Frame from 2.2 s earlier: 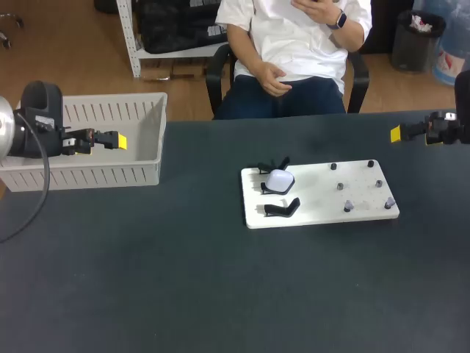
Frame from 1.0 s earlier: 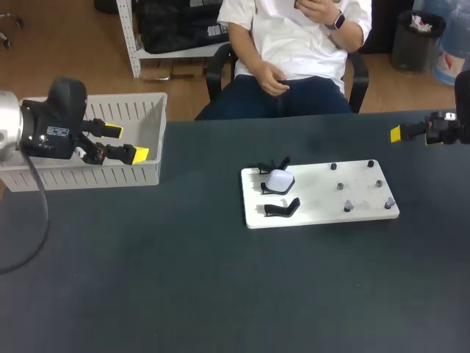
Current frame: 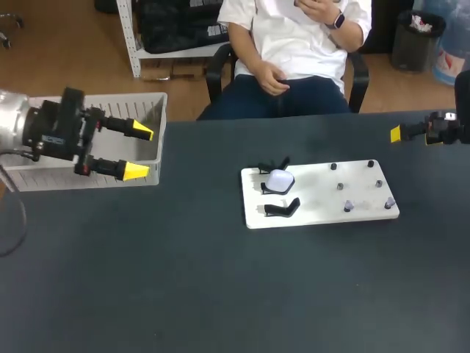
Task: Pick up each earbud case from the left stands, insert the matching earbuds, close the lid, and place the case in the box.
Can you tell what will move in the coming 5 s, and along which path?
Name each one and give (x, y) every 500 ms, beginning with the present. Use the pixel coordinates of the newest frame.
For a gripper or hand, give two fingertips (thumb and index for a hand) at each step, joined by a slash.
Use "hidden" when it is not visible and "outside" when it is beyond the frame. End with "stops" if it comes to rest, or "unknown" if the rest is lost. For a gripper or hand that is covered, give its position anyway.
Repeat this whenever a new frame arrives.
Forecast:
robot's left gripper: (151, 136)/(146, 169) (198, 147)/(200, 180) (234, 164)/(238, 194) (240, 165)/(243, 196) (255, 164)/(261, 192) (264, 169)/(271, 196) (269, 174)/(276, 196) (272, 176)/(279, 195) (274, 179)/(279, 192) stops

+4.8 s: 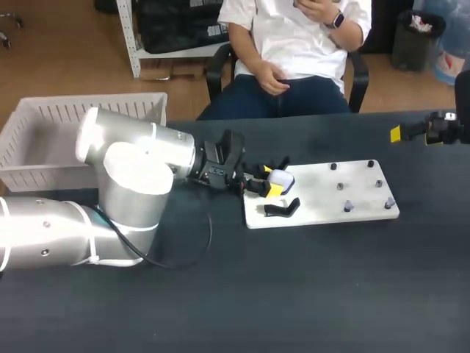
lavender earbud case: (280, 181) (280, 181) (279, 176) (277, 157) (289, 143) (303, 138) (307, 139) (311, 140) (309, 138) (299, 131) (297, 130)
robot's left gripper: (277, 178)/(280, 189) (277, 180)/(281, 190) (278, 179)/(280, 186) (274, 159)/(275, 166) (290, 142)/(291, 150) (308, 140)/(309, 149) (312, 141)/(313, 150) (312, 143)/(312, 152) (312, 144)/(312, 154) (302, 134)/(303, 141) (301, 134)/(302, 141)
robot's right gripper: (395, 138)/(427, 141) (395, 138)/(427, 141) (395, 138)/(427, 141) (394, 139)/(426, 141) (346, 150)/(378, 149) (326, 155)/(357, 152) (323, 152)/(354, 151) (324, 148)/(355, 146) (328, 138)/(359, 134) (355, 147)/(390, 141) (386, 172)/(426, 168)

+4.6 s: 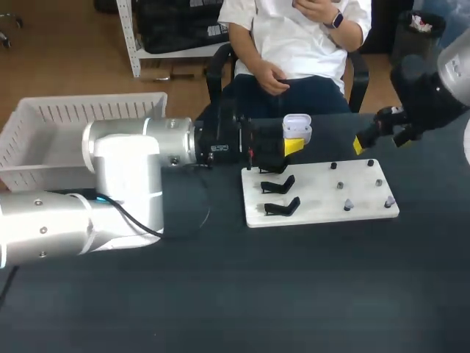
robot's right gripper: (361, 152)/(397, 146) (387, 175)/(429, 171) (388, 178)/(433, 171) (390, 208)/(435, 192) (388, 216)/(426, 190) (382, 222)/(418, 199) (386, 215)/(411, 197) (387, 212)/(403, 200) (387, 212)/(401, 203) stops

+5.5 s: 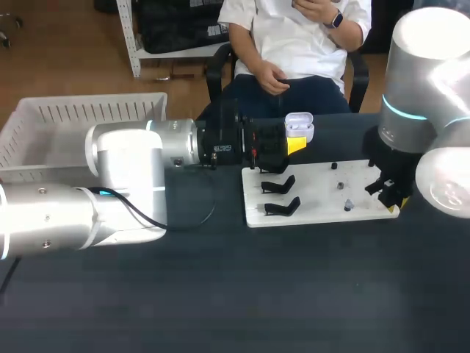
lavender earbud: hidden hidden hidden (375, 168) (366, 159) (357, 157) (333, 147) (312, 131) (304, 120) stops
hand on the left: (286, 77)/(289, 88) (286, 77)/(289, 88) (286, 77)/(289, 88) (286, 77)/(289, 87) (286, 77)/(289, 86) (286, 76)/(289, 86) (285, 77)/(288, 87) (282, 80)/(284, 90) (270, 81)/(271, 91) (257, 77)/(259, 86) (259, 77)/(261, 86)
hand on the right: (304, 0)/(295, 1) (304, 0)/(295, 1) (304, 0)/(295, 1) (303, 0)/(294, 1) (301, 0)/(291, 1) (301, 0)/(291, 1) (300, 0)/(290, 1) (297, 4)/(287, 6) (290, 7)/(281, 11) (282, 6)/(276, 11) (284, 13)/(274, 15)
robot's right gripper: (392, 208)/(398, 205) (390, 198)/(398, 195) (384, 188)/(392, 186) (370, 169)/(379, 169) (360, 165)/(369, 168) (362, 166)/(369, 171) (327, 149)/(334, 154) (308, 137)/(315, 142) (299, 128)/(307, 131) (302, 120)/(309, 123) (302, 121)/(309, 124)

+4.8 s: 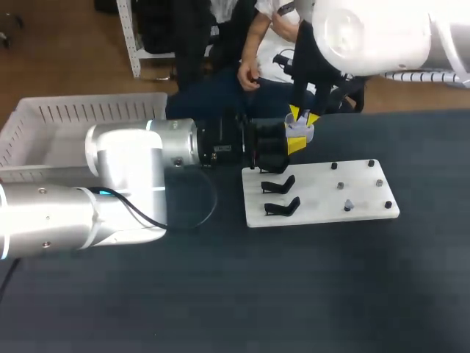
hand on the left: (257, 77)/(259, 86) (262, 77)/(263, 87) (255, 65)/(256, 73) (249, 52)/(259, 63) (246, 51)/(255, 65) (242, 53)/(249, 70) (242, 53)/(248, 71) (242, 54)/(249, 72) (242, 56)/(250, 74) (236, 91)/(227, 106) (245, 116)/(252, 124)
hand on the right: (283, 12)/(274, 14) (285, 15)/(275, 16) (285, 23)/(267, 32) (275, 37)/(264, 54) outside outside outside outside (278, 1)/(272, 4) (274, 17)/(266, 21) (269, 49)/(260, 53)
robot's right gripper: (303, 121)/(310, 124) (302, 122)/(310, 125) (302, 123)/(310, 126) (300, 122)/(307, 125) (299, 123)/(307, 126) (301, 123)/(308, 126) (303, 125)/(311, 127) (302, 127)/(310, 130) (302, 130)/(310, 133) (303, 130)/(311, 133) (302, 130)/(314, 134)

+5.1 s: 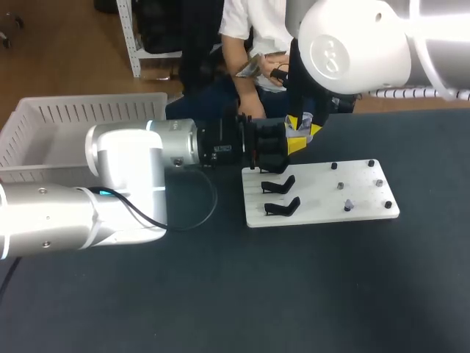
hand on the left: (248, 120)/(260, 126) outside outside outside outside outside outside (225, 113)/(215, 118) (223, 113)/(213, 119) stops
hand on the right: (268, 57)/(259, 60) outside outside outside outside (253, 116)/(248, 123) (246, 113)/(241, 120) (239, 110)/(234, 118) (239, 108)/(233, 117) stops
robot's right gripper: (302, 130)/(314, 134) (294, 123)/(309, 129) (297, 127)/(343, 137) (321, 156)/(376, 165) (324, 157)/(379, 167) (336, 176)/(388, 191) (333, 190)/(380, 205) (326, 201)/(367, 215) (336, 205)/(358, 213) (343, 206)/(363, 214) (344, 207)/(359, 213)

